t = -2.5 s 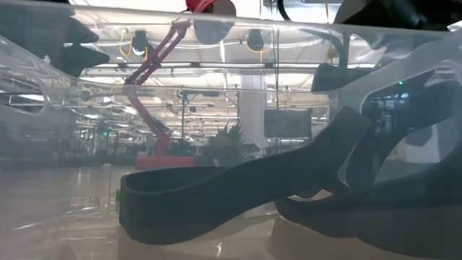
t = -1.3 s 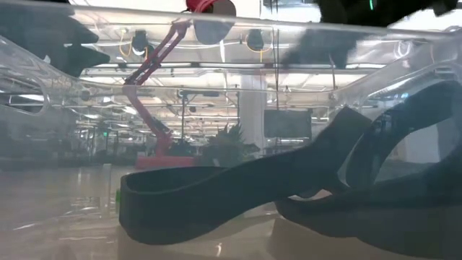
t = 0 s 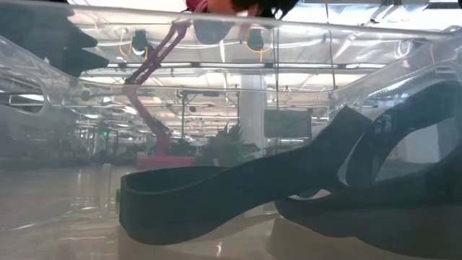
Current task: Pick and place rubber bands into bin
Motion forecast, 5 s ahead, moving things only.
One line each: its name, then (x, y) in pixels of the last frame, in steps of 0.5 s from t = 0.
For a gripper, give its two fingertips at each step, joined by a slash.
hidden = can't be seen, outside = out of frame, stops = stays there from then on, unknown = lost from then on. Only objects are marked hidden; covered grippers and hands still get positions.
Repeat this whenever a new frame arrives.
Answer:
orange rubber band: (235, 11) (247, 45) (237, 81) (274, 100) (291, 132) (289, 177) stops
robot's right gripper: (235, 13)/(235, 13) (248, 60)/(248, 60) (254, 72)/(252, 75) (256, 69)/(251, 77) (280, 31)/(263, 64) (332, 35)/(324, 43) (387, 151)/(375, 148) (384, 185)/(373, 181) (395, 201)/(383, 197) (369, 185)/(359, 185) (379, 192)/(368, 190)

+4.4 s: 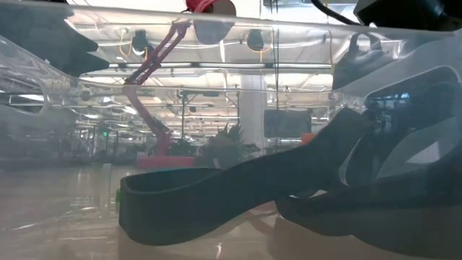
black rubber band: hidden hidden hidden (307, 79) hidden (282, 4) (285, 19) (291, 45) (296, 71) (298, 77) (299, 77)
robot's right gripper: (371, 186)/(361, 186) (376, 190)/(365, 188) (373, 190)/(371, 190) (279, 88)/(279, 88) outside outside (277, 28)/(277, 28) (263, 81)/(263, 81) (276, 105)/(276, 105) stops

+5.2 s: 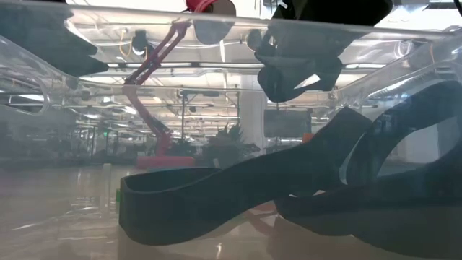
orange rubber band: (289, 177) (284, 184) (282, 190) (282, 194) stops
black rubber band: (299, 77) (291, 142) (289, 162) (289, 165) stops
robot's right gripper: (276, 103)/(275, 104) (283, 96)/(268, 110) outside/(295, 4) (420, 50)/(422, 57) outside outside outside outside outside outside outside

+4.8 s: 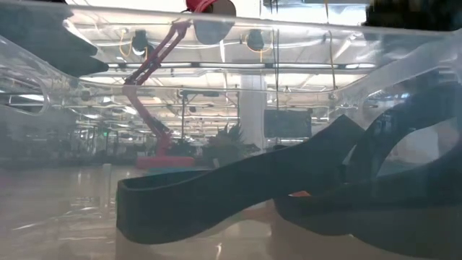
orange rubber band: (282, 196) (282, 196) (282, 196) (282, 196) (281, 197) (278, 201) (274, 207) stops
tan rubber band: hidden hidden hidden hidden (285, 56) (300, 131) (303, 129) (304, 127) (305, 124) (286, 140) (277, 144)
wide black rubber band: (239, 181) (239, 181) (239, 181) (239, 181) (239, 182) (232, 185) (215, 194) (215, 194) (215, 194) (214, 200) (213, 202)
clear plastic bin: (231, 141) (231, 141) (231, 141) (231, 141) (231, 140) (229, 137) (225, 130) stops
robot's right gripper: (373, 83)/(373, 83) outside outside outside outside (272, 147)/(272, 147) (240, 100)/(238, 110) (240, 100)/(239, 111) (241, 94)/(238, 116) (241, 75)/(235, 123) outside

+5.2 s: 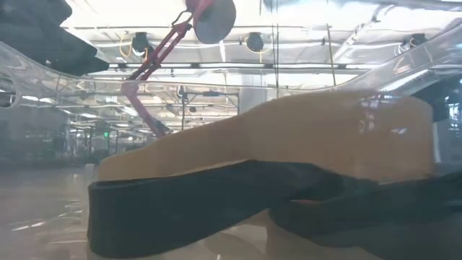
robot's right gripper: outside outside (311, 32)/(304, 44) (334, 130)/(329, 128) (338, 161)/(335, 159) (350, 174)/(348, 173) (353, 173)/(351, 173) (351, 173)/(349, 173) (352, 190)/(351, 189) (345, 186)/(345, 186) (311, 145)/(311, 145)

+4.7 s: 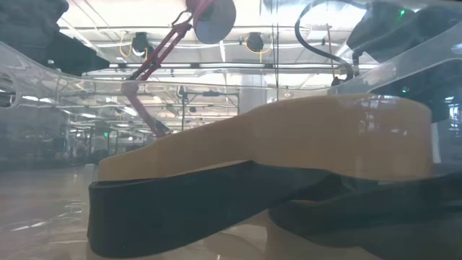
tan rubber band: (276, 142) (276, 142) (276, 142) (276, 142) (276, 142) (286, 153) (298, 168) (303, 173) stops
teal rubber band: hidden (297, 90) (297, 24) hidden (318, 43) (261, 77) (191, 120) (162, 138) stops
wide black rubber band: (213, 202) (213, 202) (213, 202) (213, 202) (213, 202) (208, 197) (201, 191) (198, 189) stops
robot's right gripper: (345, 186)/(345, 186) (283, 68)/(283, 68) outside outside outside (247, 39)/(246, 40) outside/(242, 22) outside outside (323, 89)/(318, 91) (345, 169)/(341, 169)

